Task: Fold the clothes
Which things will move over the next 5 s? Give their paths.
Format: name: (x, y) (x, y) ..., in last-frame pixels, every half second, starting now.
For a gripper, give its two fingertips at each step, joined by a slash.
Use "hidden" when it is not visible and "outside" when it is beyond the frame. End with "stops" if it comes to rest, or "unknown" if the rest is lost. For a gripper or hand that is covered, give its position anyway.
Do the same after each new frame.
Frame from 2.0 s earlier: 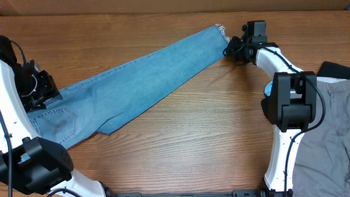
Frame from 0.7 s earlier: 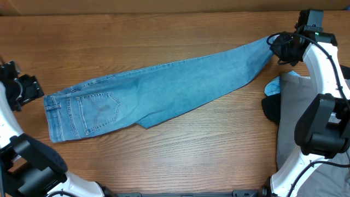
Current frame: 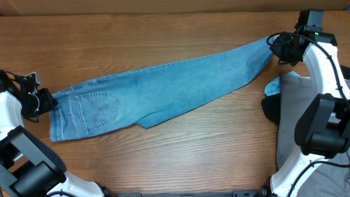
blue denim jeans: (154, 92) (147, 90) (150, 90) (151, 89) (151, 89) (151, 89) (151, 89) (151, 89) (154, 92) (157, 95) (160, 97)
robot's left gripper: (52, 104)/(56, 102) (39, 101)/(39, 101) (32, 106)/(43, 97) (43, 101)/(51, 94) (73, 83)/(82, 81) (75, 92)/(82, 90) (77, 94)/(84, 92) (77, 94)/(83, 92) (77, 94)/(83, 92) (76, 93)/(82, 91) (70, 87)/(79, 85)
robot's right gripper: (275, 51)/(275, 51) (275, 51)/(275, 51) (273, 48)/(273, 48) (278, 47)/(288, 58) (209, 75)/(216, 80) (148, 123)/(154, 125) (136, 121)/(143, 126) (135, 125)/(143, 130) (135, 118)/(136, 118) (148, 126)/(153, 129) (148, 133)/(156, 136)

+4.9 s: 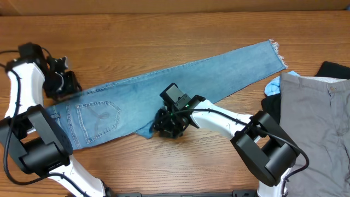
blue denim jeans: (160, 97) (160, 97) (166, 99) (172, 101) (173, 101) (174, 101) (175, 102) (175, 102) (175, 102) (175, 104) (172, 105)
robot's left gripper: (75, 93)/(83, 91) (74, 91)/(78, 89) (87, 107)/(87, 107) (85, 106)/(85, 106) (84, 97)/(86, 96) (114, 86)/(115, 86) (110, 88)/(112, 88) (121, 120)/(121, 119) (118, 126)/(118, 126) (116, 126)/(116, 126) (103, 125)/(107, 124)
robot's right gripper: (151, 132)/(160, 136) (145, 133)/(149, 134) (147, 134)/(148, 135) (170, 138)/(170, 138) (170, 138)/(177, 141) (167, 142)/(170, 143) (173, 142)/(173, 142) (174, 142)/(174, 142) (177, 146)/(177, 146) (181, 150)/(181, 150) (184, 143)/(191, 145)

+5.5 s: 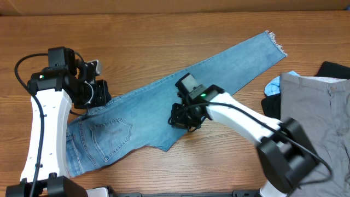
blue denim jeans: (168, 107) (168, 107) (165, 104) (160, 96) (155, 89) (152, 89) stops
robot's left gripper: (109, 99)/(111, 98) (134, 118)/(136, 118) (127, 138)/(127, 138) (106, 109)/(107, 109) (74, 88)/(76, 87) (47, 121)/(48, 121) (49, 120)/(49, 119) (57, 82)/(63, 79) (94, 79)/(108, 76) (96, 85)/(110, 82) (97, 85)/(110, 83)
robot's right gripper: (172, 127)/(172, 127) (172, 131)/(172, 131) (180, 106)/(180, 106) (181, 105)/(181, 105) (191, 99)/(191, 99) (194, 104)/(195, 104) (196, 102)/(198, 103) (232, 59)/(238, 65) (282, 44)/(291, 54) (271, 56)/(280, 65) (285, 27)/(295, 38)

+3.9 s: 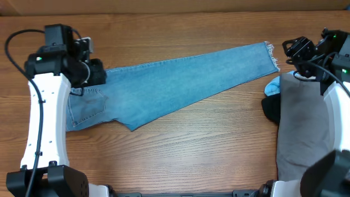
robot's left gripper: (92, 78)/(106, 76) (96, 85)/(110, 82) (96, 85)/(110, 82) (99, 87)/(112, 85) (100, 88)/(113, 86) (100, 88)/(113, 86) (100, 92)/(111, 90) stops
robot's right gripper: (283, 44)/(292, 55) (272, 53)/(281, 62) (280, 36)/(289, 47) (275, 41)/(296, 46) (276, 56)/(291, 63) (268, 68)/(274, 71) (271, 57)/(271, 57) (272, 57)/(284, 65) (276, 60)/(286, 65) (270, 65)/(275, 68) (272, 62)/(276, 65)

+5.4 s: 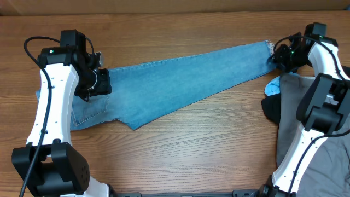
blue denim jeans: (153, 88) (172, 84) (191, 80) (189, 86) (180, 87) (173, 88) (171, 89) (172, 87) (175, 86) (178, 86) (172, 88)
robot's left gripper: (99, 93)/(111, 91) (99, 94)/(110, 92) (70, 89)/(84, 84) (59, 89)/(73, 84) (46, 93)/(61, 87) stops
robot's right gripper: (267, 61)/(273, 65) (271, 68)/(272, 68) (316, 27)/(316, 27) (257, 19)/(257, 19) (186, 42)/(186, 42) (141, 55)/(141, 55) (126, 69)/(126, 69) (150, 54)/(150, 54) outside (205, 18)/(205, 18) (144, 57)/(144, 57)

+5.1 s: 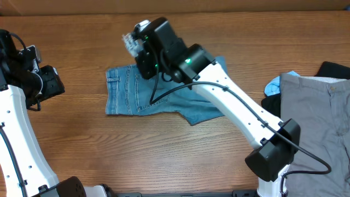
blue denim jeans: (171, 88) (171, 90) (171, 90) (173, 87) (178, 87) (176, 88) (173, 89) (172, 89) stops
robot's left gripper: (46, 95)/(63, 87) (46, 95)/(64, 87) (46, 95)/(64, 87) (46, 95)/(64, 87) (46, 94)/(63, 86) (46, 94)/(63, 86) (46, 94)/(63, 86) (46, 94)/(64, 86) (46, 93)/(64, 85) (78, 80)/(86, 78) (124, 102)/(127, 102)
robot's right gripper: (138, 61)/(138, 61) (125, 76)/(125, 76) (127, 74)/(127, 74) (196, 18)/(196, 18) outside (179, 25)/(179, 25) (142, 50)/(142, 50) (128, 72)/(128, 72) (117, 79)/(130, 72) (179, 47)/(188, 47) (188, 88)/(193, 89)

